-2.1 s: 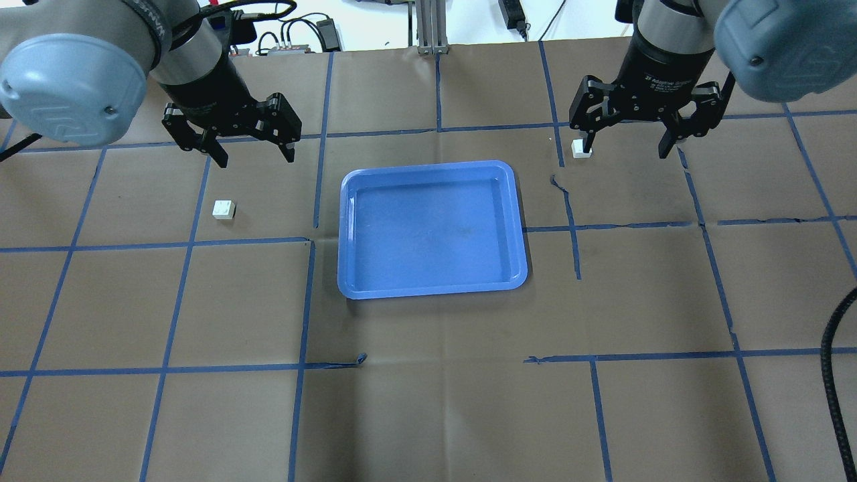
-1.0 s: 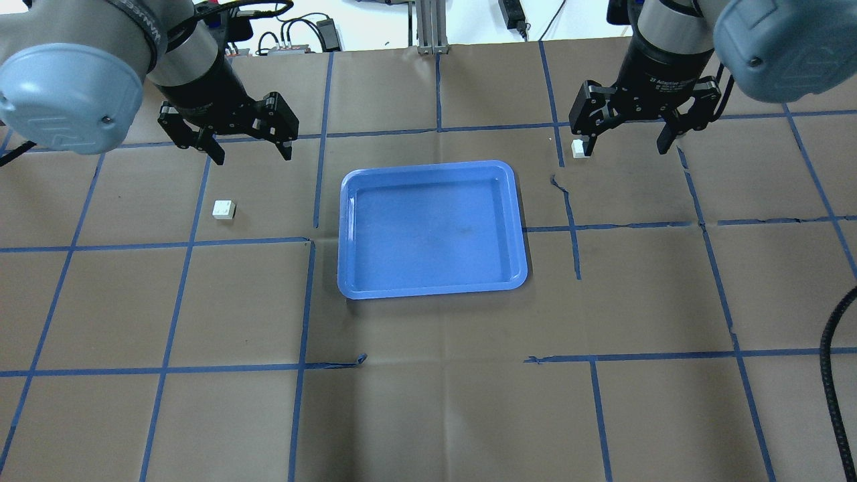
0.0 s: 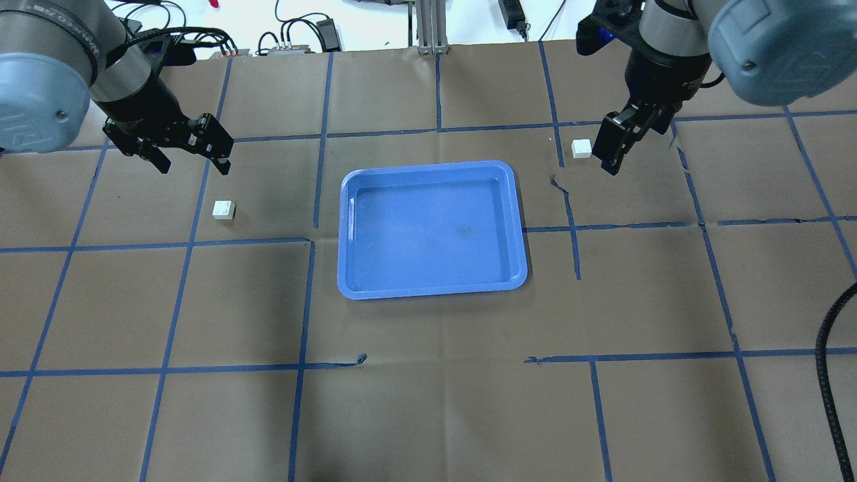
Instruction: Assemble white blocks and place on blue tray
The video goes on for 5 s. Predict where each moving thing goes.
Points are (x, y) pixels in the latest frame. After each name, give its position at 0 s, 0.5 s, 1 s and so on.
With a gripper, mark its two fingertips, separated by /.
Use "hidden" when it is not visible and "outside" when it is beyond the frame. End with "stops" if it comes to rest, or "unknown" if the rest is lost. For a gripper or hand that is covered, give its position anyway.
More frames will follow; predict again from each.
white block: (224, 210) (224, 210) (224, 210) (224, 210) (223, 210) (221, 207) (228, 201) (275, 197) (351, 203) (401, 222) (427, 247)
robot's left gripper: (171, 170)/(226, 171) (167, 187)/(213, 189) (183, 200)/(225, 203) (195, 203)/(236, 207) (204, 214)/(239, 218) (208, 213)/(233, 215) (211, 204)/(227, 206) (267, 195)/(280, 204) (347, 194)/(353, 210) (393, 215)/(394, 232) (422, 245)/(424, 261)
robot's right gripper: (610, 169)/(653, 131) (623, 161)/(634, 111) (634, 136)/(635, 87) (640, 103)/(634, 59) (631, 117)/(620, 79) (607, 145)/(596, 108) (597, 165)/(587, 128) (594, 168)/(585, 132) (593, 167)/(585, 132) (592, 168)/(585, 136) (589, 158)/(585, 144)

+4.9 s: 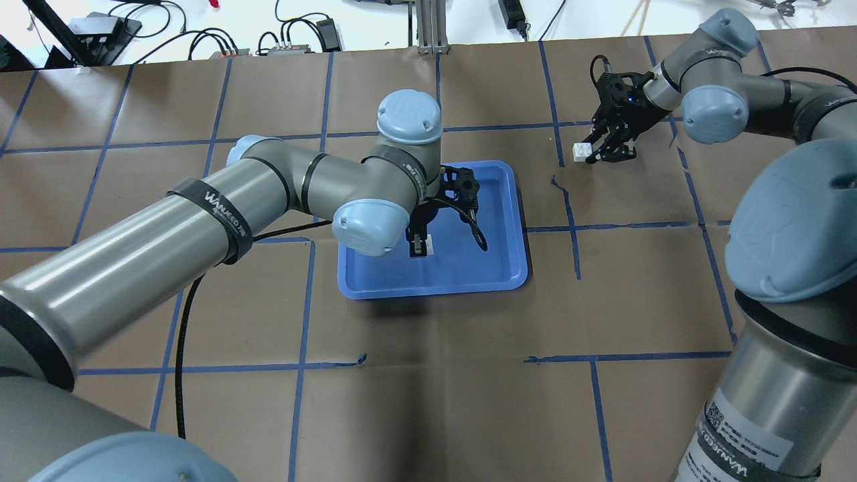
white block: (583, 151) (585, 142) (595, 127) (598, 128) (598, 130) (595, 141) (582, 163) (538, 178) (494, 200) (469, 222) (461, 235)
robot's left gripper: (416, 238)/(417, 254) (426, 250)/(429, 265) (428, 241)/(431, 257) (423, 237)/(426, 253) (420, 226)/(426, 261) (418, 206)/(426, 249) (385, 176)/(397, 225) (328, 174)/(362, 224) (291, 193)/(357, 217) (279, 206)/(352, 212) (261, 199)/(333, 207)
robot's right gripper: (588, 160)/(585, 145) (592, 150)/(589, 136) (603, 136)/(599, 121) (605, 137)/(601, 122) (606, 138)/(602, 123) (603, 151)/(599, 135) (590, 174)/(586, 159) (545, 188)/(541, 173) (498, 211)/(495, 195) (473, 235)/(472, 218) (465, 246)/(465, 230)

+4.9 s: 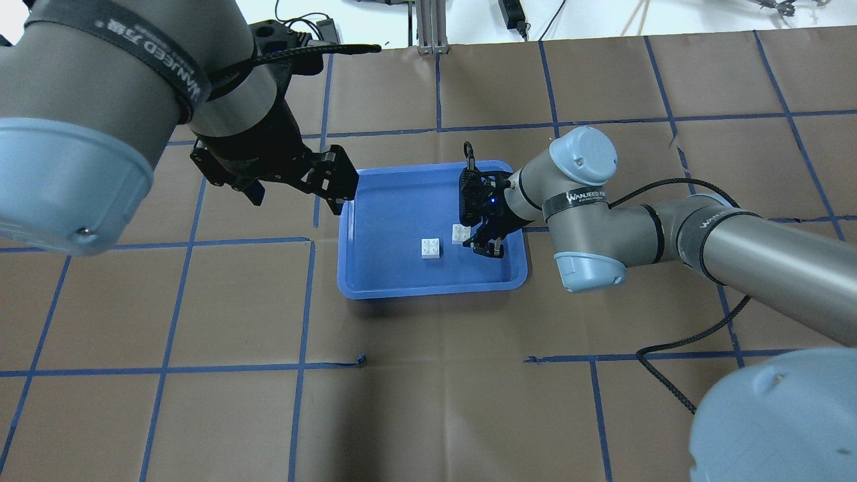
white block: (462, 234) (458, 238) (454, 242) (450, 245) (446, 247) stops
robot's left gripper: (266, 201)/(338, 208) (247, 199)/(321, 206) (225, 191)/(299, 194) (198, 173)/(273, 173) (193, 171)/(268, 171) stops
robot's right gripper: (467, 244)/(467, 227) (459, 252)/(459, 235) (458, 255)/(458, 239) (457, 255)/(457, 238) (453, 256)/(453, 239) (448, 258)/(447, 241) stops

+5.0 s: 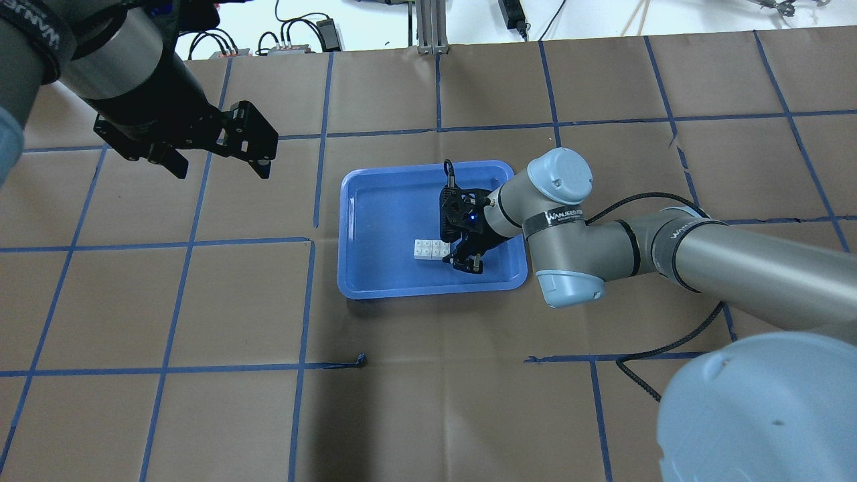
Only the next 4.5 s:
robot's right gripper: (447, 260)/(447, 243) (447, 260)/(447, 244) (446, 262)/(446, 243) (444, 270)/(443, 232) (447, 260)/(448, 216) (455, 235)/(461, 192) (483, 206)/(504, 167) (539, 179)/(589, 158) (586, 164)/(654, 160) (591, 163)/(661, 161)

